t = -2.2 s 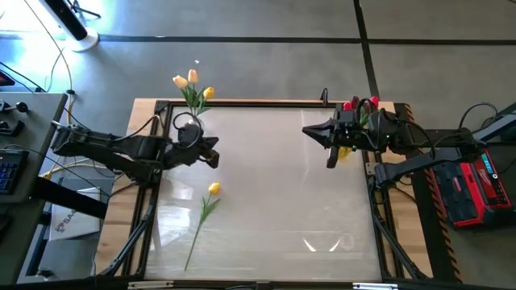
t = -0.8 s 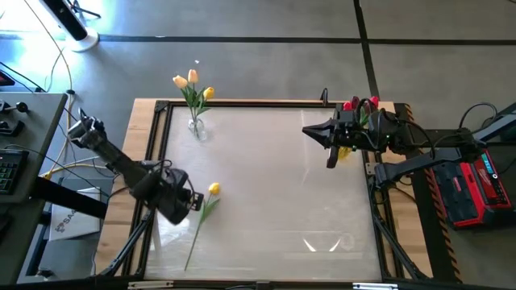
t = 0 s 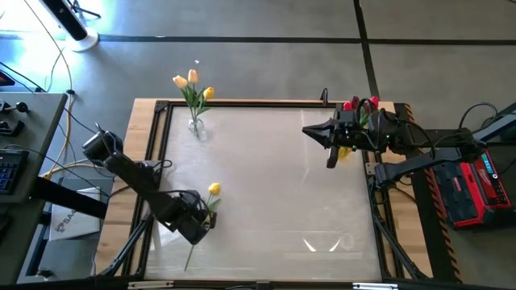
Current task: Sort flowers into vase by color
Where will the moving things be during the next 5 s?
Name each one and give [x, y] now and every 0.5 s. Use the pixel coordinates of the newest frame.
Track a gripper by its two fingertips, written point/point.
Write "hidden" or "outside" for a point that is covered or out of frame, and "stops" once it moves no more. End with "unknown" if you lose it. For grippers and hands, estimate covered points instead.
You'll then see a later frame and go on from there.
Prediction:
yellow tulip: [205, 214] [205, 214] [206, 215] [212, 197] [218, 179] [206, 145] [195, 110] [193, 88] [195, 87] [196, 93] [197, 95]
robot's left gripper: [196, 216]/[203, 218] [199, 216]/[206, 218] [201, 217]/[206, 219] [207, 214]/[207, 214] [218, 187]/[218, 187] [201, 147]/[201, 147] [182, 105]/[182, 106] [192, 87]/[192, 87] [194, 90]/[194, 90] [196, 97]/[197, 98] [196, 98]/[197, 99]

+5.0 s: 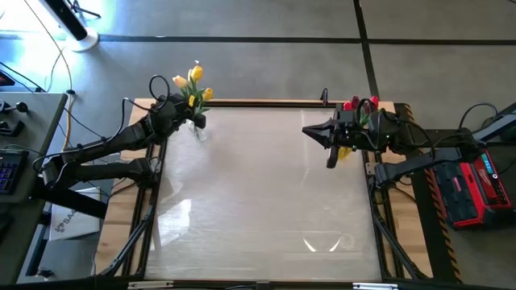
robot's left gripper: [196, 98]/[197, 99] [197, 100]/[197, 100] [194, 101]/[198, 103] [193, 110]/[197, 113] [192, 107]/[197, 111] [196, 109]/[200, 113] [195, 110]/[200, 113] [193, 107]/[197, 111] [192, 108]/[196, 112] [188, 105]/[193, 109] [204, 109]/[208, 115]

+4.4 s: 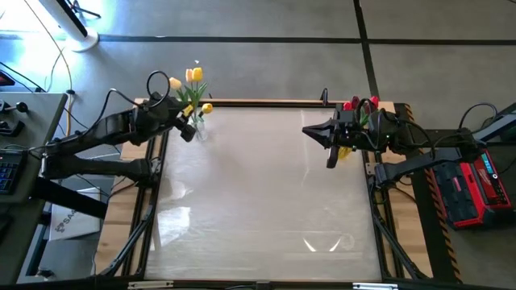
robot's left gripper: [188, 105]/[193, 109] [199, 107]/[204, 113] [222, 116]/[226, 122] [242, 139]/[244, 146] [242, 151]/[244, 156] [241, 160]/[242, 164] [243, 160]/[243, 163] [244, 155]/[245, 157] [245, 144]/[246, 147] [228, 124]/[228, 124] [219, 115]/[219, 115]

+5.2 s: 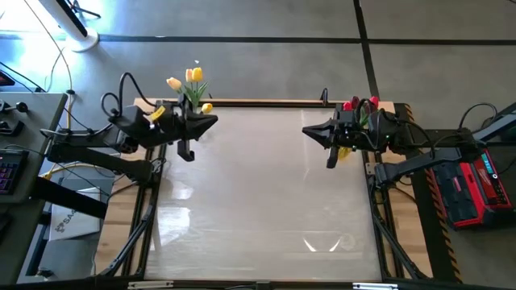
robot's left gripper: [218, 116]/[218, 116] [218, 119]/[218, 119] [216, 119]/[216, 119] [219, 122]/[219, 122] [213, 129]/[213, 129] [211, 134]/[211, 134] [214, 129]/[214, 129] [219, 137]/[219, 137] [212, 142]/[212, 142] [207, 147]/[207, 147] [206, 149]/[206, 149]
robot's right gripper: [303, 130]/[303, 130] [303, 130]/[303, 130] [302, 130]/[302, 130] [303, 126]/[303, 126] [330, 124]/[330, 124] [329, 141]/[329, 141] [344, 130]/[344, 130] [344, 135]/[344, 135] [344, 142]/[344, 142] [345, 144]/[345, 144] [340, 147]/[340, 147]

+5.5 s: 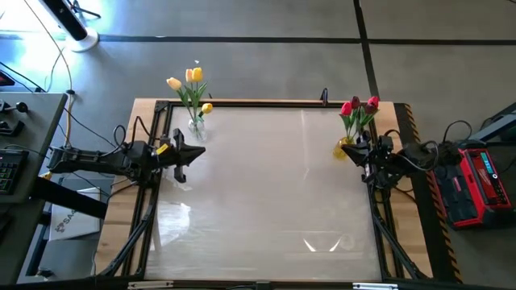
robot's left gripper: [206, 150]/[206, 150] [206, 152]/[206, 152] [206, 151]/[206, 151] [206, 152]/[206, 152] [208, 157]/[208, 157] [210, 161]/[210, 161] [210, 159]/[210, 159] [209, 159]/[209, 159] [206, 162]/[206, 162] stops
robot's right gripper: [341, 146]/[341, 146] [341, 146]/[341, 146] [341, 146]/[341, 146] [341, 148]/[341, 148] [334, 155]/[334, 155] [331, 160]/[331, 160] [329, 163]/[329, 163] [327, 168]/[327, 168] stops

